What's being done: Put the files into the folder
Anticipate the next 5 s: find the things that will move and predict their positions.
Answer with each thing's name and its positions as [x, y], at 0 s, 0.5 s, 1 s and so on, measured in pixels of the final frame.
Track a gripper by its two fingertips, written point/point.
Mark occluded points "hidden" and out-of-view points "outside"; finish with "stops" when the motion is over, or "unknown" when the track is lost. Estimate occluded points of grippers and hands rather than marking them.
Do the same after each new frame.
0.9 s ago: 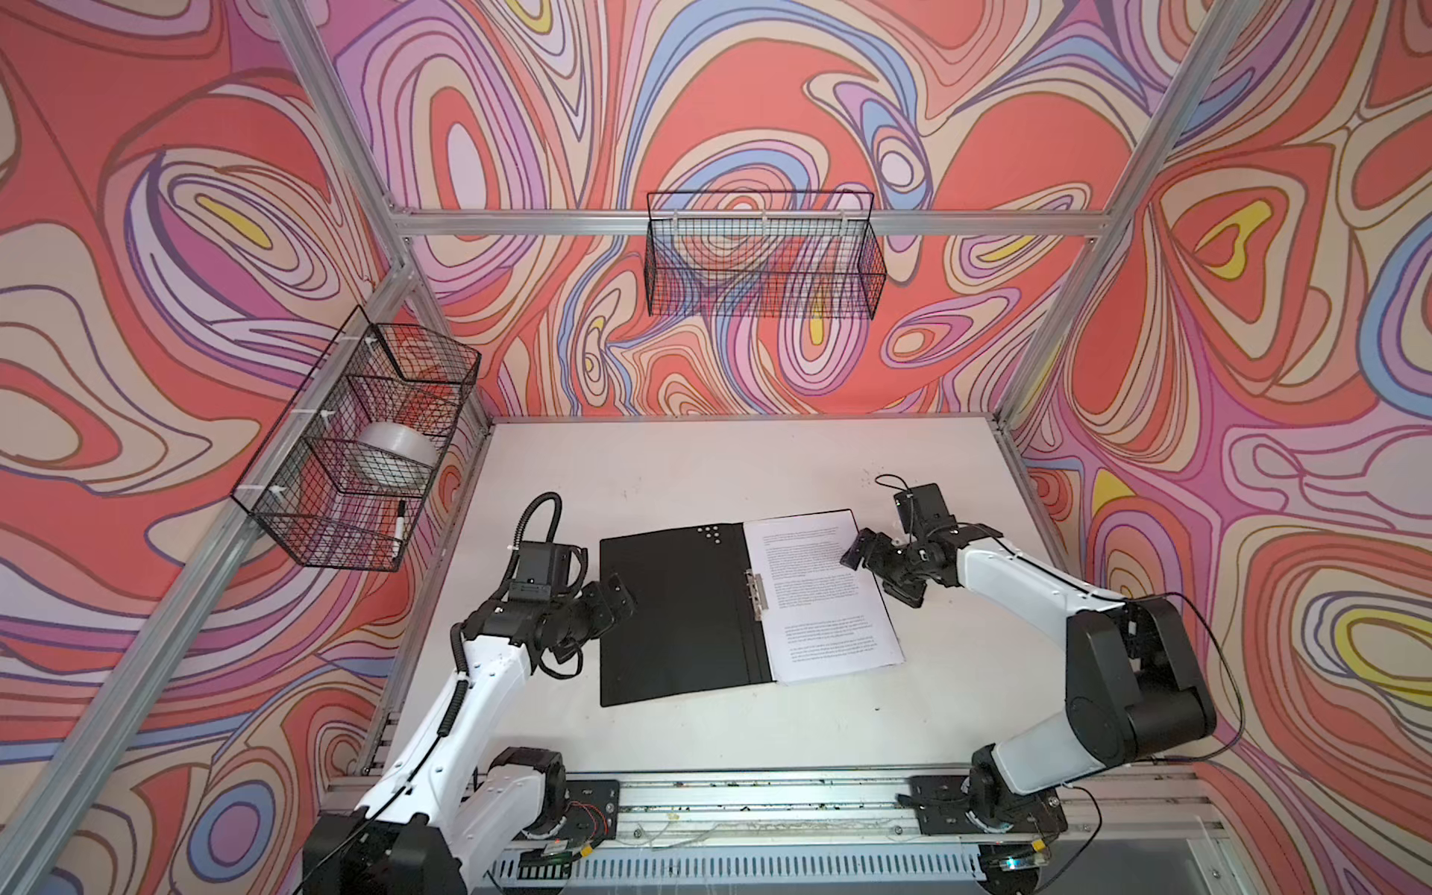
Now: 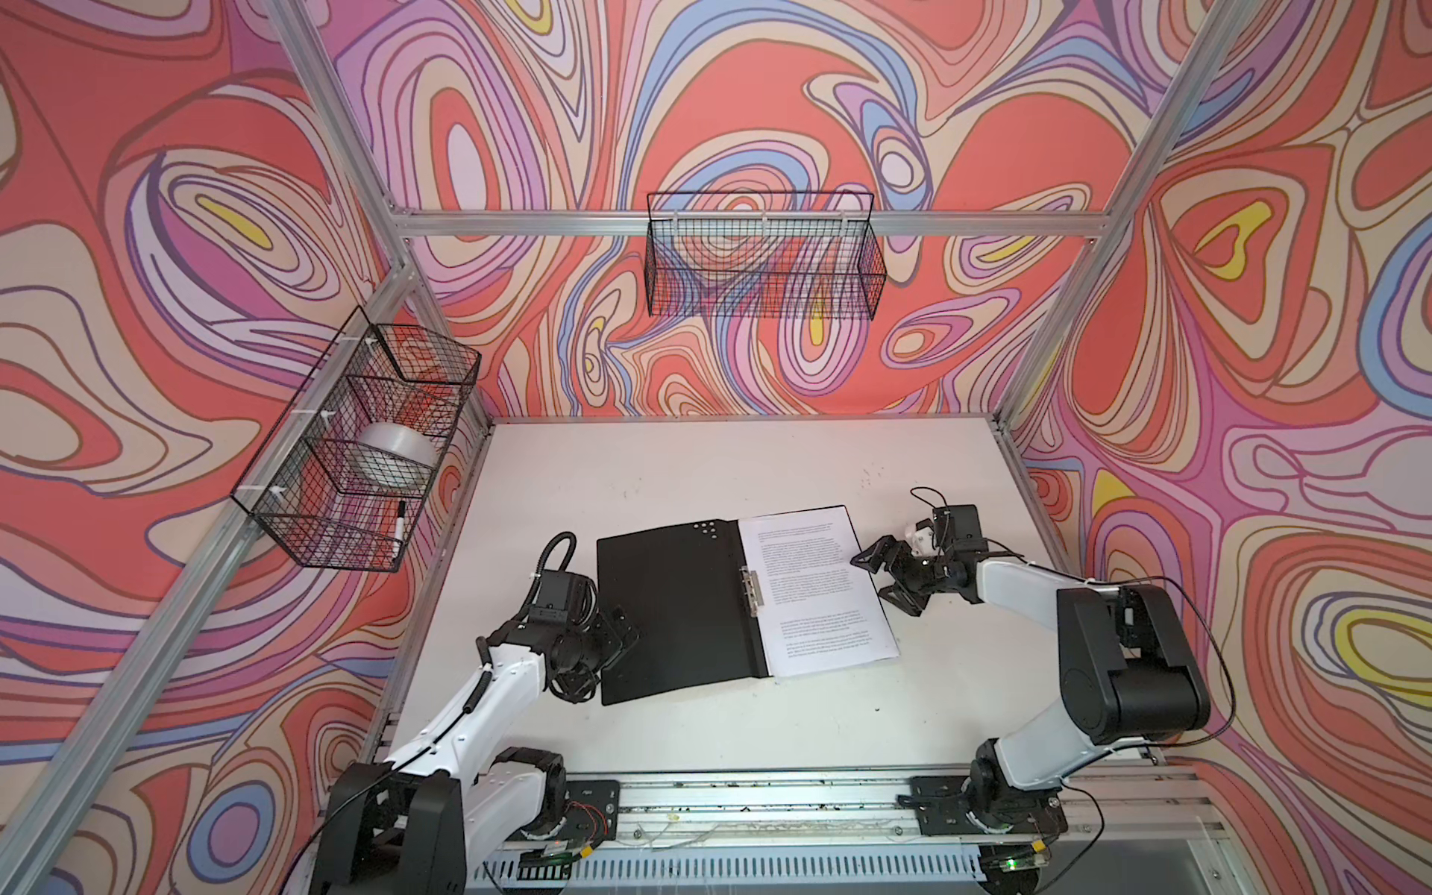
orange folder with black interior and papers: [741, 600] [731, 591] [719, 595] [717, 592] [723, 582] [736, 564] [729, 555] [724, 545] [735, 539] [760, 544] [779, 554]
robot's left gripper: [601, 679]/[642, 637] [629, 636]/[659, 594] [640, 660]/[668, 613] [646, 700]/[670, 645] [658, 666]/[676, 616] [673, 630]/[688, 589] [679, 604]/[689, 571] [658, 572]/[677, 542] [662, 545]/[686, 524] [678, 529]/[706, 516] [749, 562]/[783, 562]
robot's right gripper: [851, 564]/[878, 596] [836, 560]/[861, 589] [832, 561]/[855, 590] [831, 559]/[853, 588] [856, 574]/[887, 596] [800, 567]/[804, 568] [798, 566]/[799, 566] [789, 563]/[789, 563] [785, 563]/[786, 563] [782, 562]/[783, 562] [877, 511]/[897, 534]

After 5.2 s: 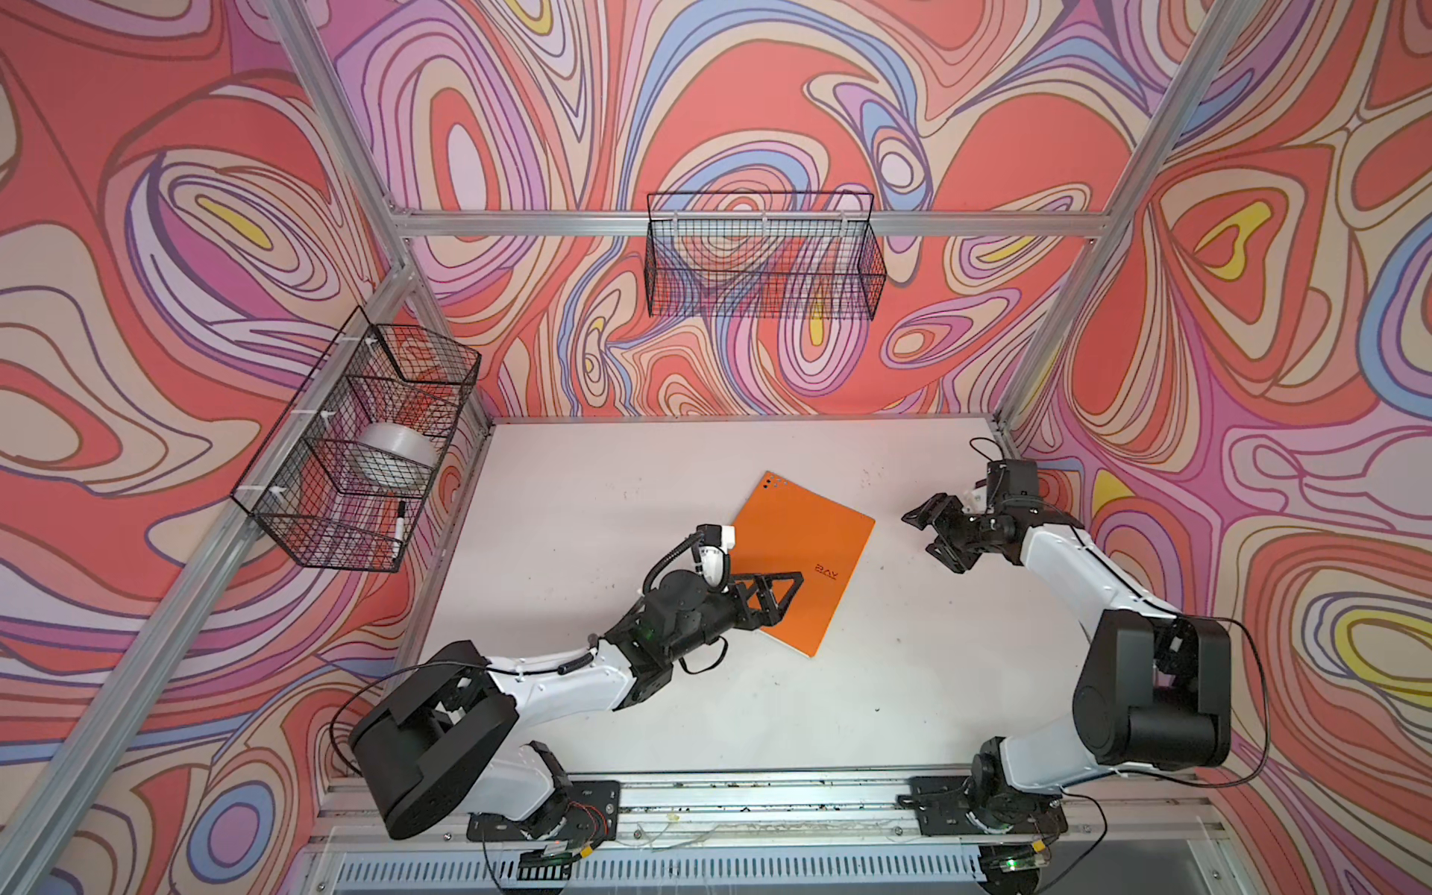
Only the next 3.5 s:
orange folder with black interior and papers: [785, 559] [785, 559] [775, 558] [751, 566] [736, 580] stops
robot's left gripper: [763, 576]/[799, 576] [711, 509]/[760, 503] [703, 557]/[751, 559] [678, 599]/[724, 599] [646, 572]/[700, 565] [519, 567]/[578, 543] [505, 576]/[560, 555] [530, 546]/[585, 536]
robot's right gripper: [903, 517]/[926, 547] [853, 549]/[880, 575] [820, 542]/[847, 562] [782, 537]/[807, 552] [786, 527]/[827, 546] [912, 500]/[965, 518] [912, 526]/[964, 536] [908, 518]/[959, 525]

